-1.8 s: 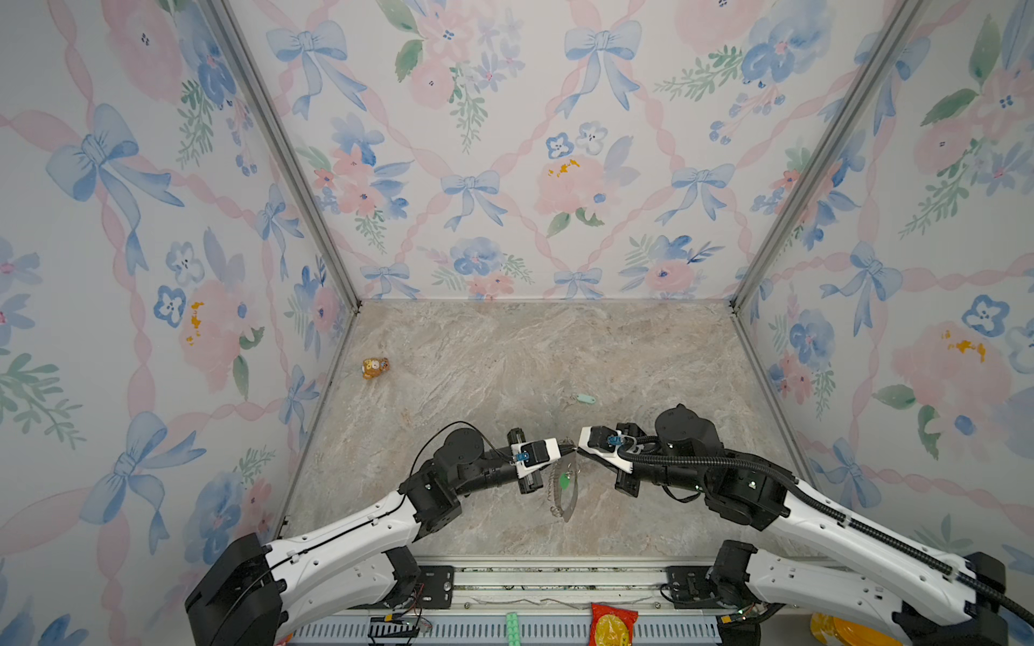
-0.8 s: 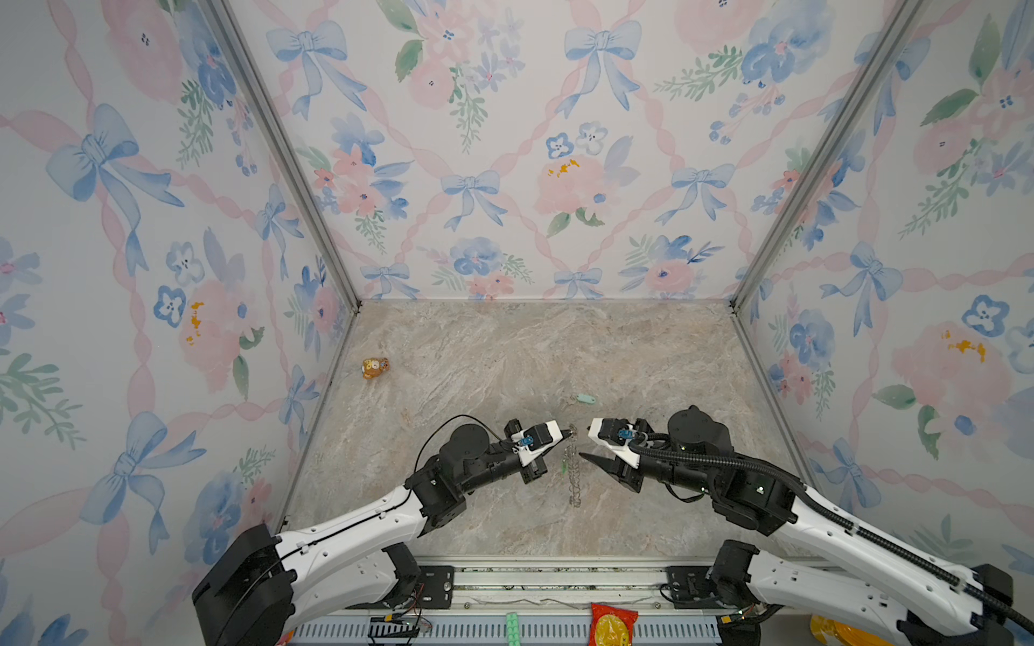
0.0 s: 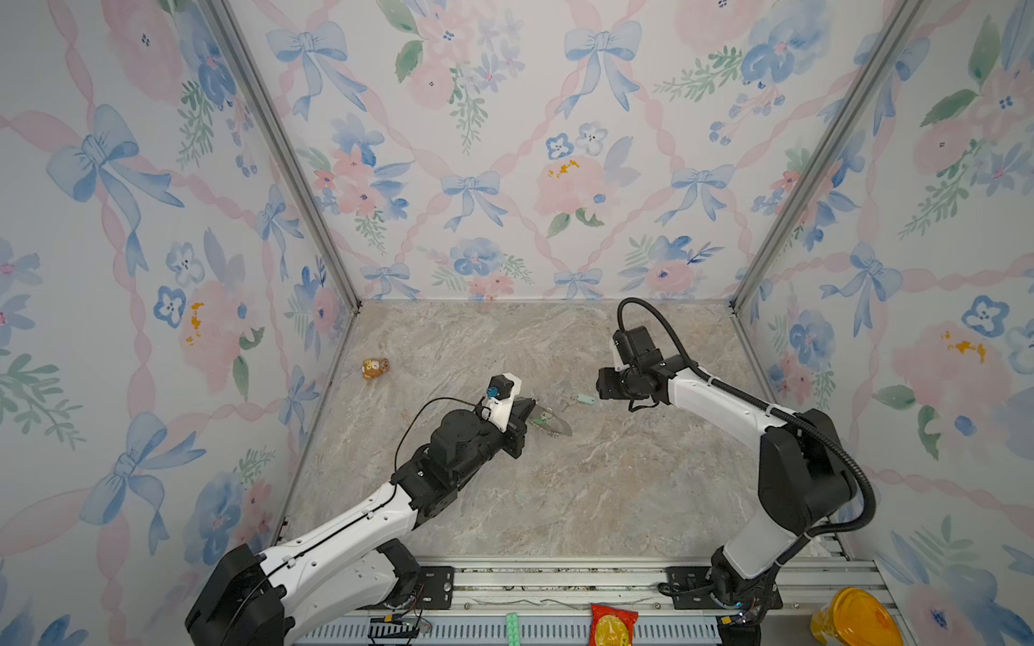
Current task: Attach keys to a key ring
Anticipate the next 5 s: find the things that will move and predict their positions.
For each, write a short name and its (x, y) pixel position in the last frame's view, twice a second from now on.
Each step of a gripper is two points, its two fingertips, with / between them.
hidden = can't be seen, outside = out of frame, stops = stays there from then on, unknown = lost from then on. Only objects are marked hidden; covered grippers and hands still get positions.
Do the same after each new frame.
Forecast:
large metal key ring holder: (546, 418) (528, 434) (528, 428) (521, 427) (514, 422) (518, 424) (513, 422) (512, 422) (518, 422) (515, 421) (508, 421)
robot's left gripper: (533, 401)/(533, 401) (510, 395)/(511, 396) (507, 394)/(508, 395) (505, 395)/(506, 395) (503, 396)/(504, 397) (503, 397)/(504, 397) (503, 397)/(504, 397) (504, 398)/(505, 398) (504, 398)/(505, 398) (500, 396)/(501, 396) (496, 396)/(497, 397)
robot's right gripper: (597, 386)/(617, 386) (565, 397)/(585, 397) (567, 399)/(585, 399) (591, 401)/(608, 402) (596, 389)/(608, 388) (597, 399)/(605, 398) (596, 397)/(602, 396) (596, 395)/(597, 395) (589, 411)/(590, 411) (594, 423)/(594, 423) (605, 446)/(607, 445)

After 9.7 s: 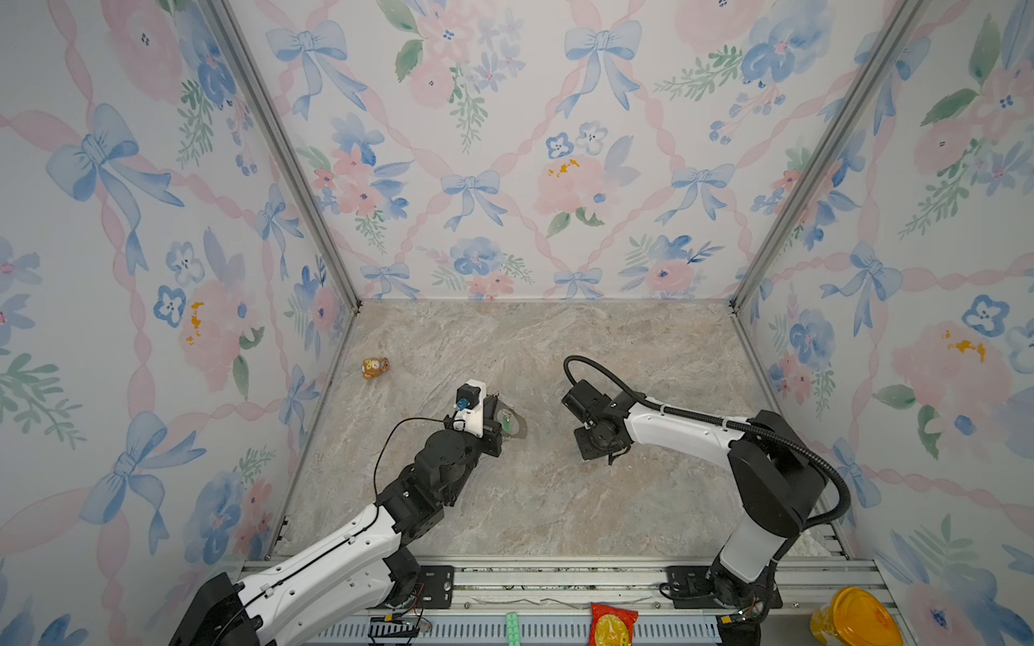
large metal key ring holder: (507, 420) (510, 422) (513, 424) (511, 423) (514, 424) (525, 434) stops
key with pale mint tag: hidden hidden hidden hidden (583, 425) (583, 426) (578, 455) stops
robot's right gripper: (590, 447)/(601, 443) (594, 449)/(601, 448) (596, 446)/(600, 445) (598, 444)/(598, 444) (598, 423)/(599, 423) (593, 418)/(594, 418) (590, 450)/(590, 449) stops

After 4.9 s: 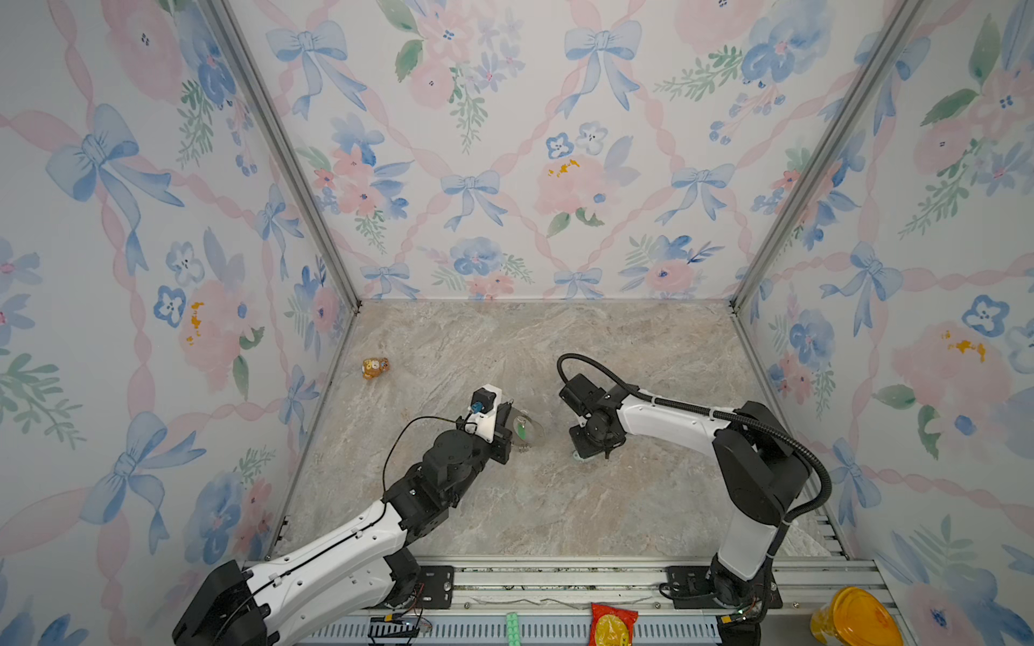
large metal key ring holder: (522, 430) (520, 430) (521, 430) (524, 431) (537, 438) (554, 454) (564, 475) (562, 483) (564, 489) stops
key with bright green tag: (522, 431) (522, 430) (523, 430) (526, 432) (539, 438) (550, 455) (559, 476) (561, 489) (562, 499) stops
key with pale mint tag: (578, 455) (578, 455) (583, 439) (587, 424) (590, 426) (584, 436) (578, 444) (577, 459) (577, 475) (577, 483) (575, 484)
robot's left gripper: (509, 405)/(510, 405) (508, 405)/(509, 405) (508, 405)/(510, 405) (512, 407)/(513, 407) (528, 416)/(529, 416) (547, 425)/(548, 426) (562, 445)/(563, 446) (566, 460)/(566, 460) (568, 469)/(568, 470) stops
robot's right gripper: (588, 447)/(592, 445) (590, 448)/(593, 447) (591, 444)/(592, 444) (588, 414)/(588, 413) (590, 411)/(591, 411) (585, 421)/(585, 420) (583, 430)/(583, 430) (579, 445)/(579, 445) (579, 463)/(579, 463) (578, 470)/(578, 469) (578, 473)/(578, 473)

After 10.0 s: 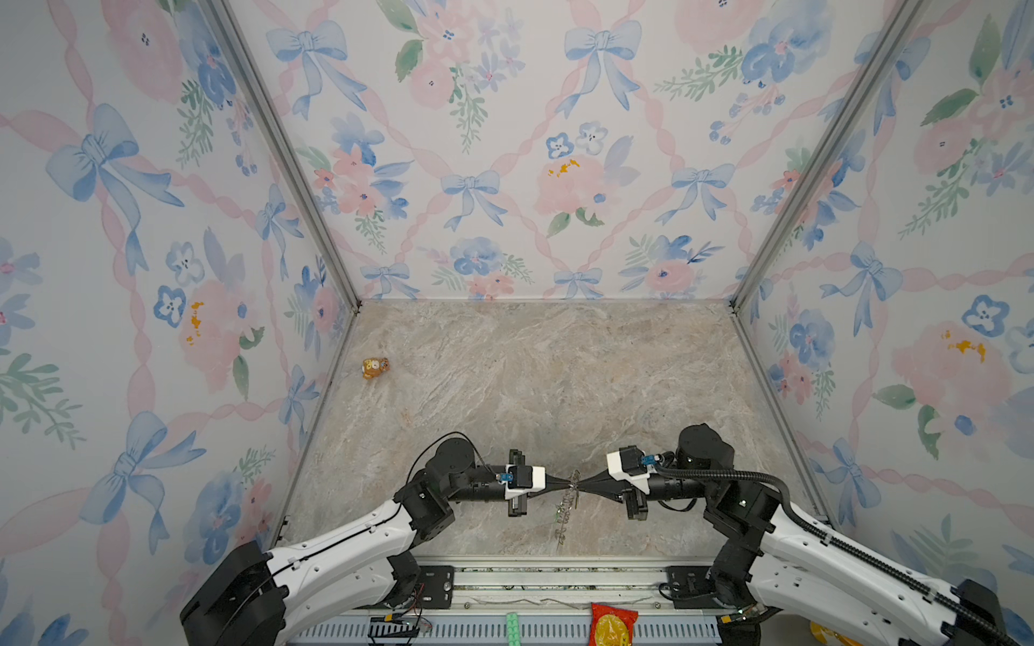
large metal key ring holder: (567, 507) (569, 509) (568, 511) (567, 507) (566, 486) (568, 487) (566, 496) stops
key with bright green tag: (561, 515) (564, 515) (565, 515) (565, 511) (562, 495) (562, 490) (563, 503) stops
key with pale mint tag: (577, 497) (578, 499) (578, 494) (579, 487) (580, 476) (582, 471) (580, 479) (577, 486) stops
robot's left gripper: (569, 484)/(569, 485) (570, 487)/(570, 488) (571, 487)/(571, 488) (571, 484)/(571, 485) (565, 461)/(566, 463) (568, 461)/(568, 462) (565, 476)/(565, 477) stops
robot's right gripper: (577, 488)/(577, 488) (577, 490)/(577, 489) (577, 487)/(577, 487) (579, 474)/(579, 473) (582, 463)/(582, 463) (586, 456)/(586, 456) (582, 467)/(582, 466) (579, 477)/(579, 477) stops

